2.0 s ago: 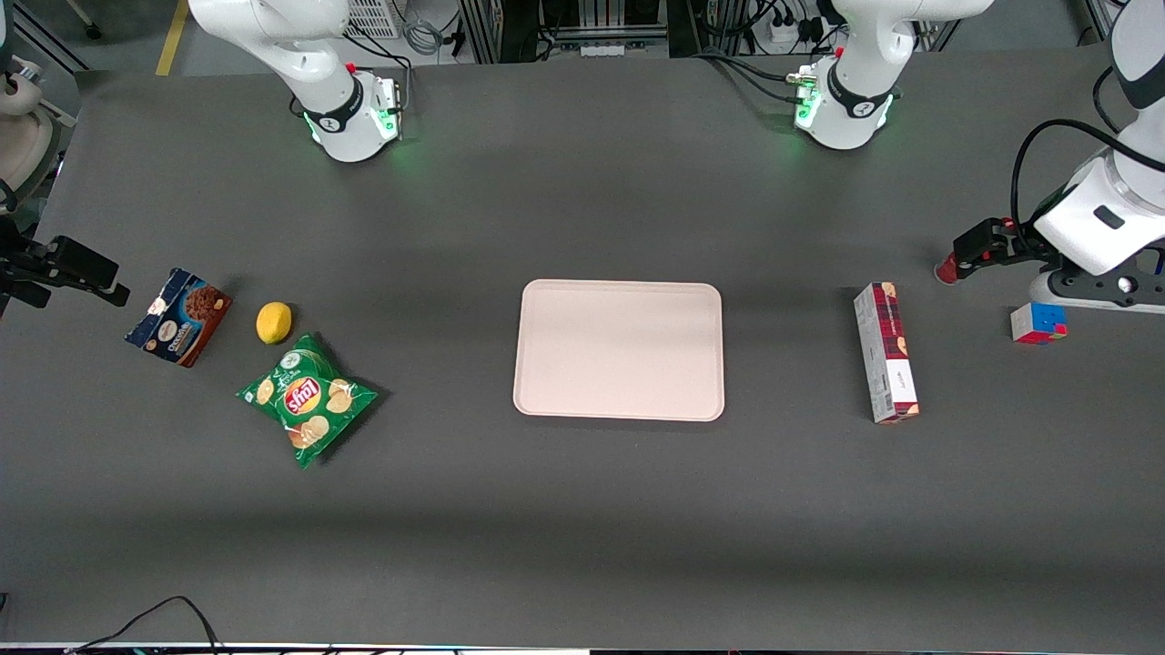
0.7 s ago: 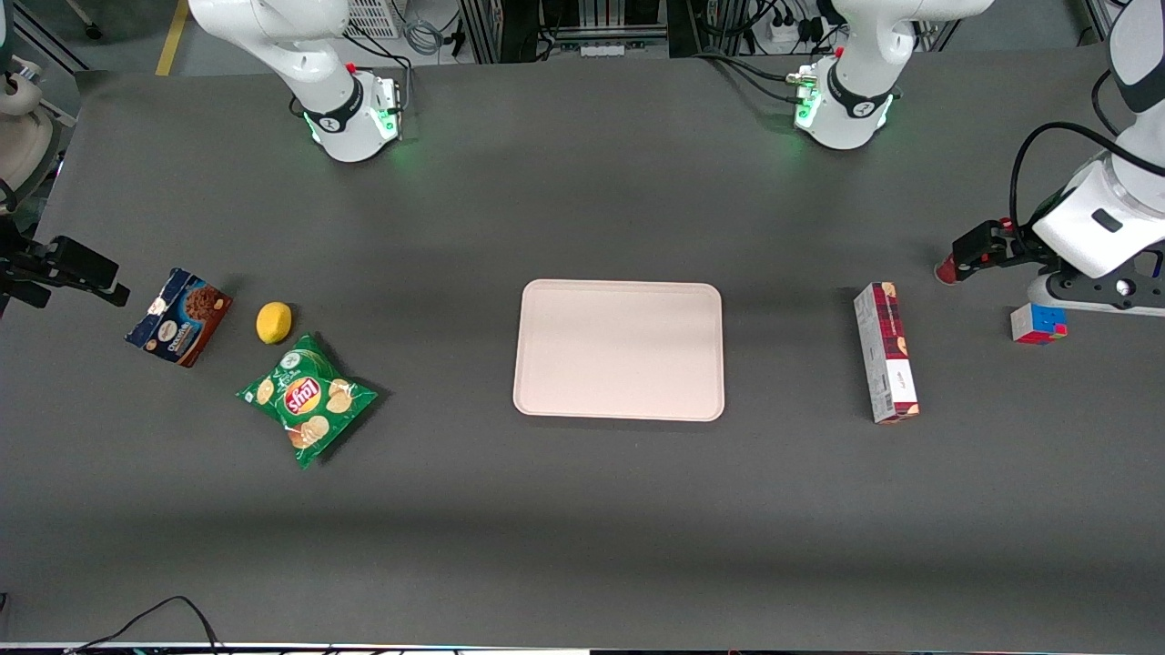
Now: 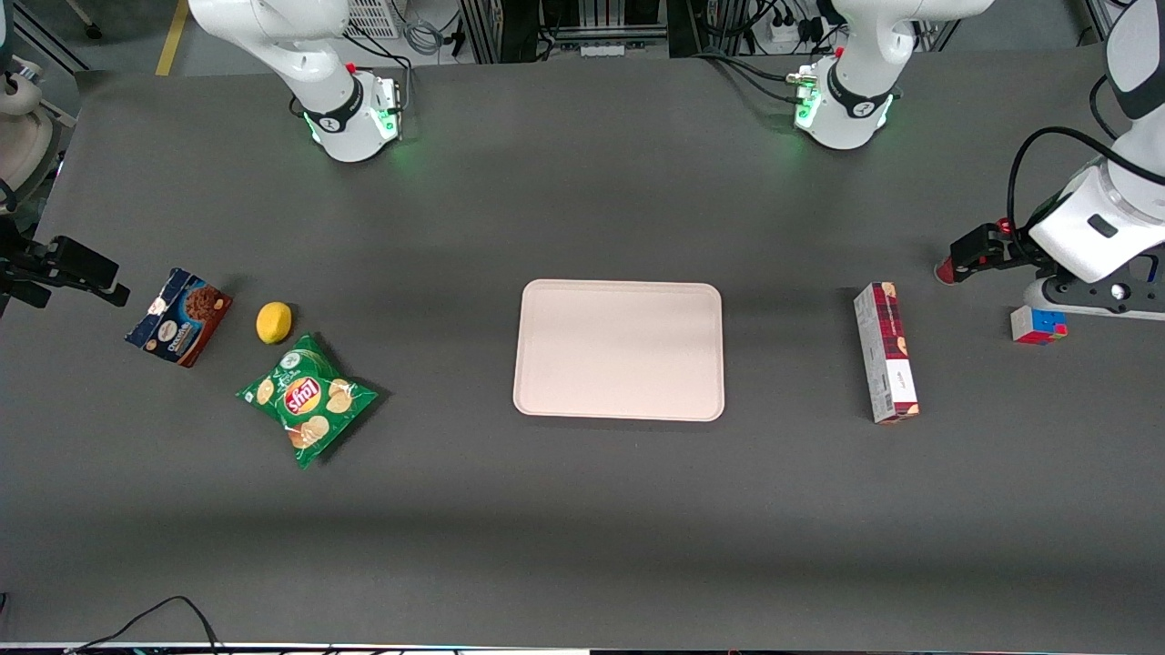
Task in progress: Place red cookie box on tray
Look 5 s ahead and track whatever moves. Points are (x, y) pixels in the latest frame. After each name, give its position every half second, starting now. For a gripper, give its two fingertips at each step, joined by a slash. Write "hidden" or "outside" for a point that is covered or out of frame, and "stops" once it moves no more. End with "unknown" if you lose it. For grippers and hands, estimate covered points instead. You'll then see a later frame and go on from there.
red cookie box: (886, 351) (886, 351) (886, 351) (886, 351) (886, 351) (886, 351) (886, 351) (891, 350) (919, 332) (950, 288) (853, 284)
gripper: (957, 276)/(1034, 281) (942, 281)/(1014, 287) (918, 318)/(981, 322) (889, 341)/(945, 344) (875, 353)/(927, 355) (866, 357)/(916, 359) (866, 359)/(907, 362) (874, 361)/(894, 362) (903, 346)/(926, 347) (959, 298)/(987, 300) (849, 299)/(876, 300)

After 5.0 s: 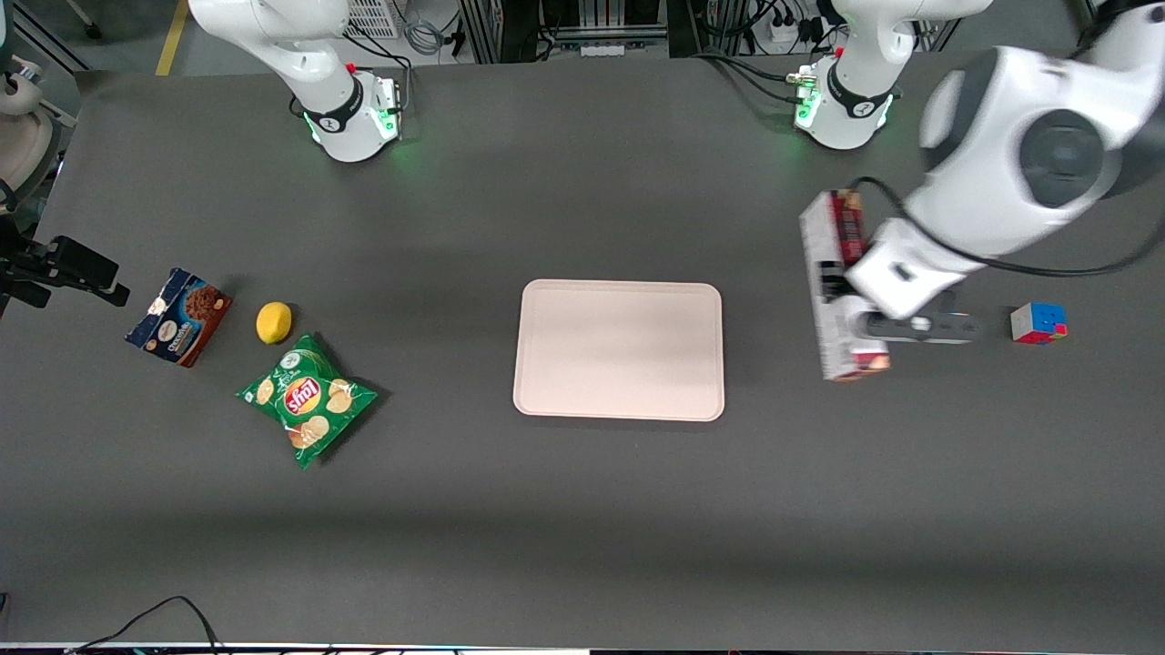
red cookie box: (845, 284) (745, 311) (705, 336) (690, 342) (687, 349) (686, 354) stops
gripper: (833, 298)/(859, 299) (718, 313)/(742, 316) (690, 347)/(711, 348) (674, 349)/(694, 351) (673, 358)/(693, 360) (671, 361)/(691, 363) (674, 365)/(693, 367) (662, 363)/(709, 367) (662, 364)/(712, 369) (679, 366)/(734, 370) (741, 353)/(803, 356)

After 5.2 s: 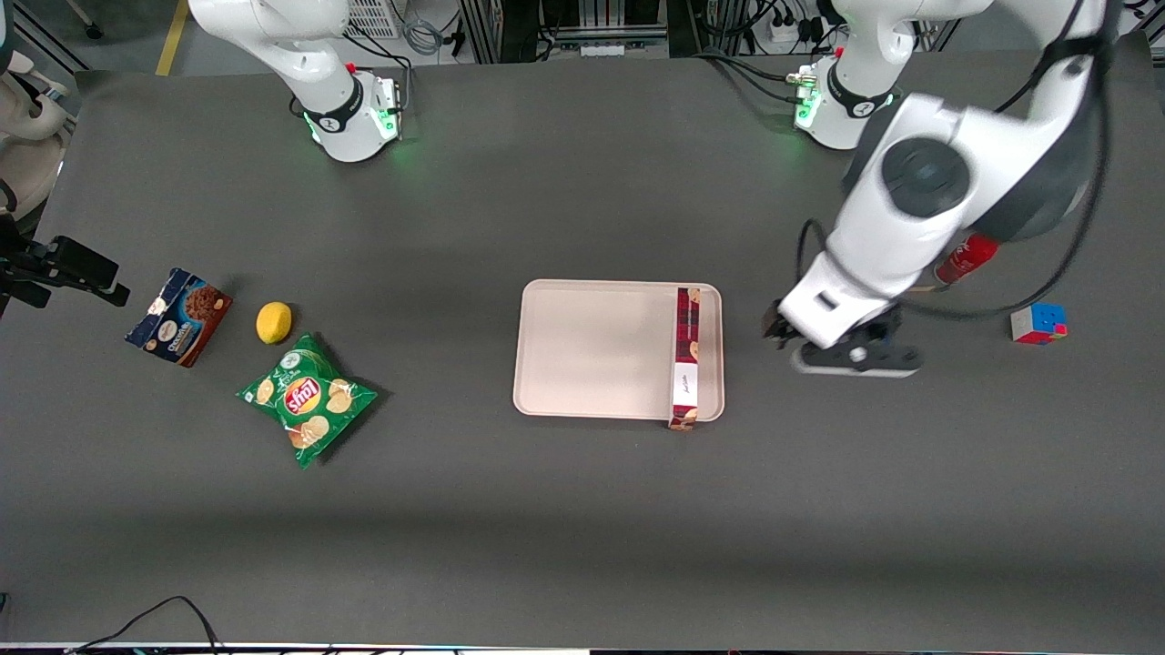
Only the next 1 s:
gripper: (786, 342)/(852, 344) (899, 275)/(974, 273) (939, 274)/(1015, 272)

